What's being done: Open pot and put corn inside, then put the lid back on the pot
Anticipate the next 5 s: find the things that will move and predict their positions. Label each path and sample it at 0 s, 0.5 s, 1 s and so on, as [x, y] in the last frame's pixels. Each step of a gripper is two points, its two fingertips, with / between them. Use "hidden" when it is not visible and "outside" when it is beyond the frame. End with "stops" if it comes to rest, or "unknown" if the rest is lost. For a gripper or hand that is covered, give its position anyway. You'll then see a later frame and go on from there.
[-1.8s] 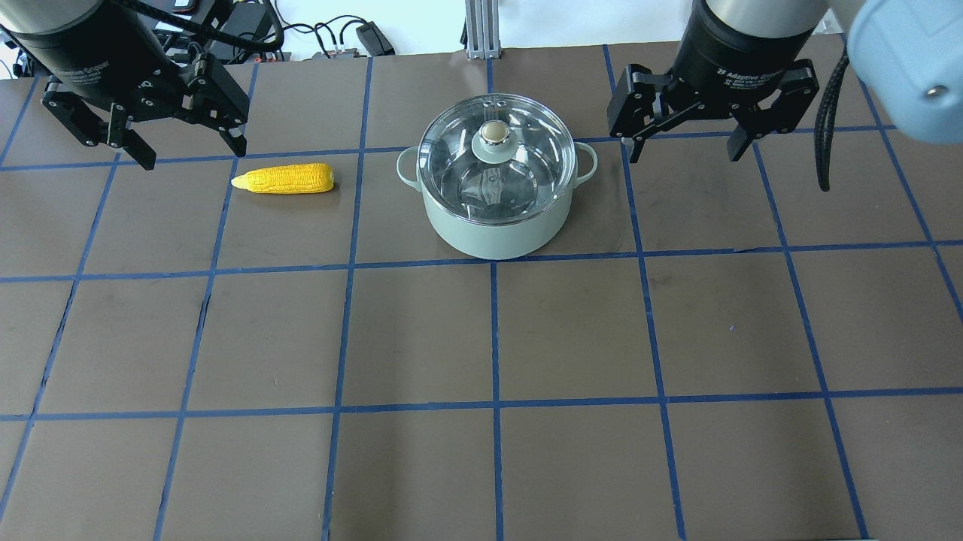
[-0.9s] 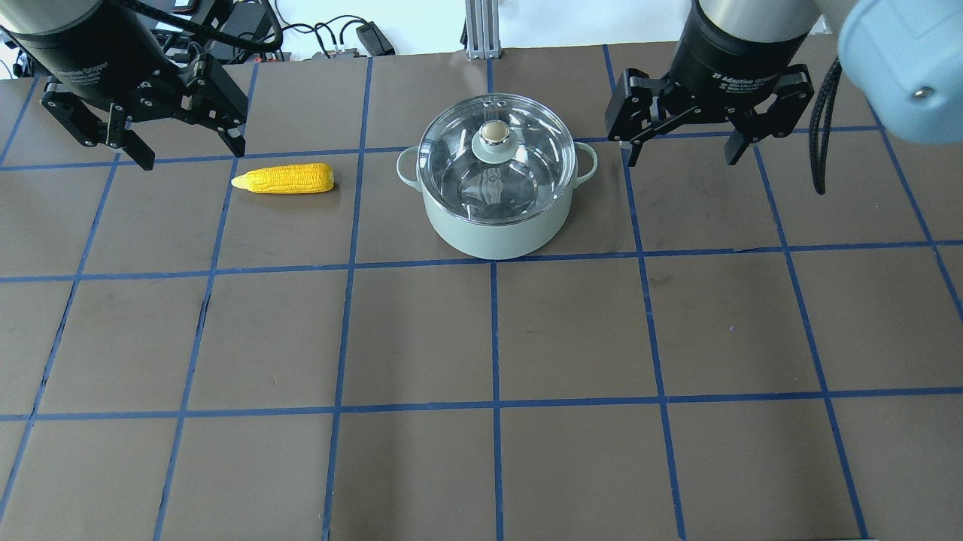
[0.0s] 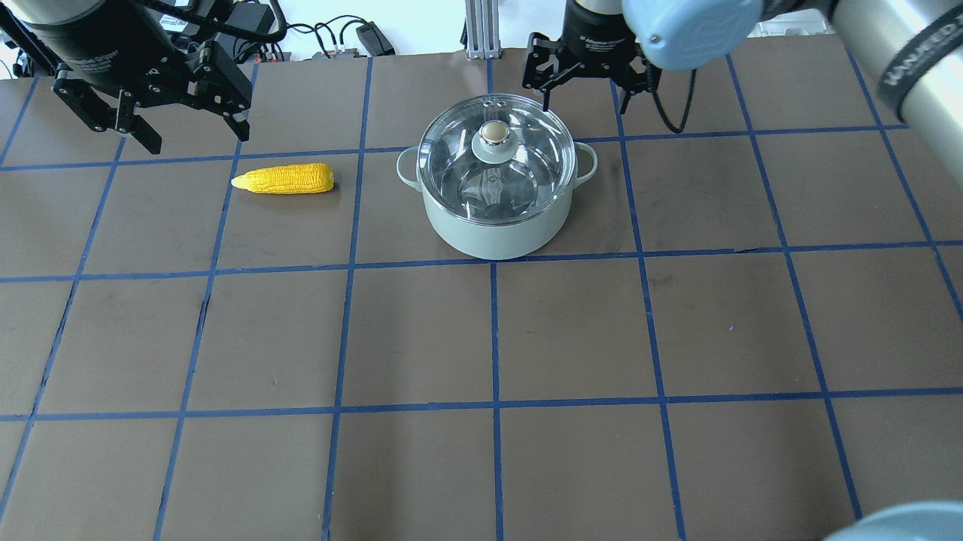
glass pot lid: [497, 156] [497, 156] [497, 156] [498, 156] [499, 155] [514, 135] [580, 131] [643, 156] [670, 181] [676, 188] [676, 188]
robot's left gripper: [164, 146]/[245, 134] [177, 131]/[253, 114] [225, 118]/[277, 70] [249, 145]/[280, 91] [234, 157]/[246, 105] [254, 164]/[261, 116] [282, 190]/[287, 148] [286, 195]/[289, 155] [288, 192]/[290, 153] [292, 196]/[294, 160] [290, 195]/[291, 176]
robot's right gripper: [540, 106]/[607, 110] [478, 120]/[538, 126] [471, 131]/[526, 137] [478, 137]/[517, 141] [485, 134]/[516, 137] [490, 107]/[524, 109] [559, 96]/[600, 98] [628, 123]/[675, 125] [647, 150]/[696, 150] stops

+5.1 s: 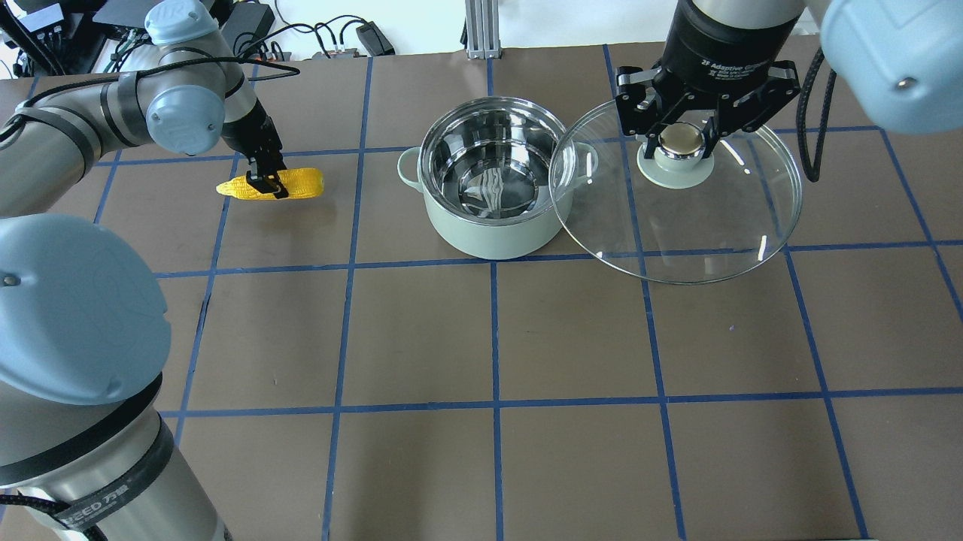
yellow corn cob: [272, 185] [258, 146] [293, 99] [386, 82] [461, 104] [491, 117] [500, 116] [499, 128] [503, 143] stops
robot's left gripper: [285, 194]/[286, 176] [254, 160]/[253, 142] [308, 109]/[305, 91] [403, 84]/[397, 65] [482, 112]/[475, 94] [507, 124]/[501, 106] [517, 121]/[509, 104] [514, 135]/[506, 118] [523, 151]/[516, 135] [526, 157]/[519, 141] [515, 151]/[509, 135]

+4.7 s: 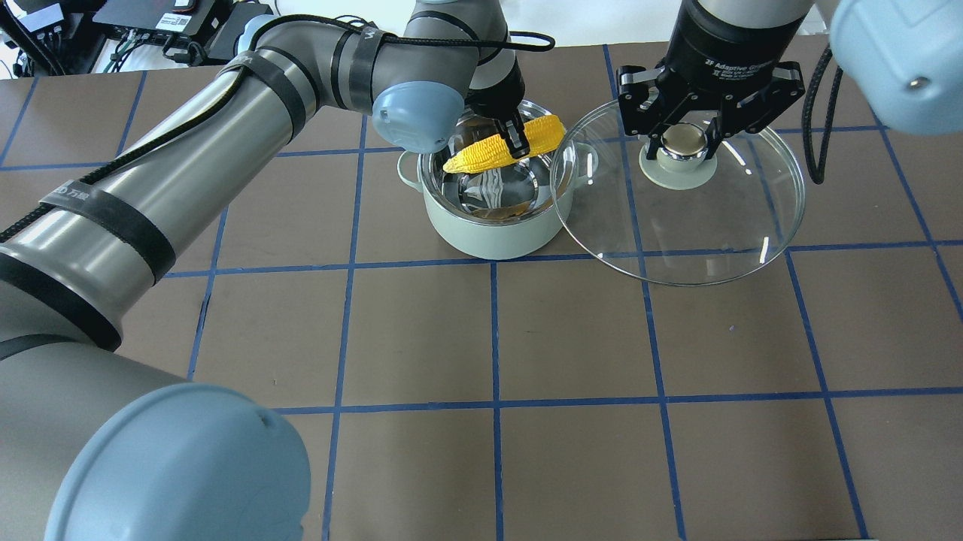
glass pot lid: [677, 189] [677, 188] [677, 187] [664, 174] [640, 151] [617, 129] [568, 130] [538, 138] [507, 146] [498, 150] [497, 152]
yellow corn cob: [506, 146] [502, 156] [499, 167] stops
robot's left gripper: [521, 152]/[514, 136] [514, 153]/[508, 137] [503, 158]/[495, 135] [500, 161]/[485, 114] [448, 136]/[433, 85] [298, 106]/[300, 48] [196, 123]/[234, 62] [177, 118]/[241, 71] [172, 105]/[252, 84] [193, 105]/[274, 96] [205, 124]/[284, 119]
robot's right gripper: [652, 152]/[701, 152] [652, 152]/[701, 152] [651, 151]/[701, 151] [650, 149]/[699, 149] [652, 139]/[702, 140] [616, 95]/[660, 97] [523, 106]/[559, 110] [494, 116]/[526, 121] [484, 121]/[515, 126] stops

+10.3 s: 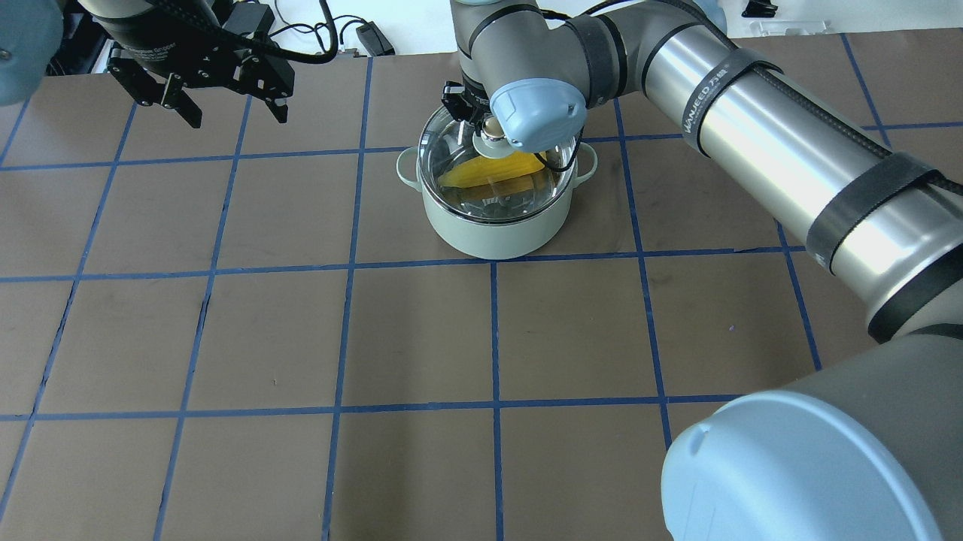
robot's right gripper: [484, 132]/[515, 136] [485, 133]/[516, 138] [486, 134]/[516, 138] [486, 131]/[517, 135] [487, 130]/[518, 135] [485, 131]/[516, 136] [483, 135]/[514, 139] [483, 137]/[513, 141] [480, 138]/[513, 142] [468, 129]/[526, 134] [514, 109]/[584, 115]

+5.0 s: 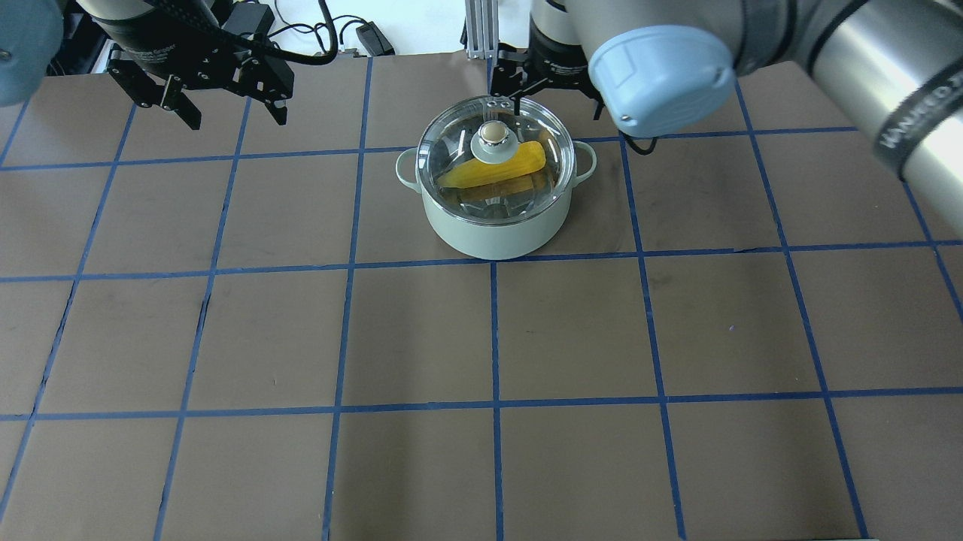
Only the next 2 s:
robot's right gripper: [512, 109]/[582, 115] [633, 131]/[723, 132] [656, 138]/[751, 137] [671, 129]/[765, 133] [672, 129]/[765, 135]

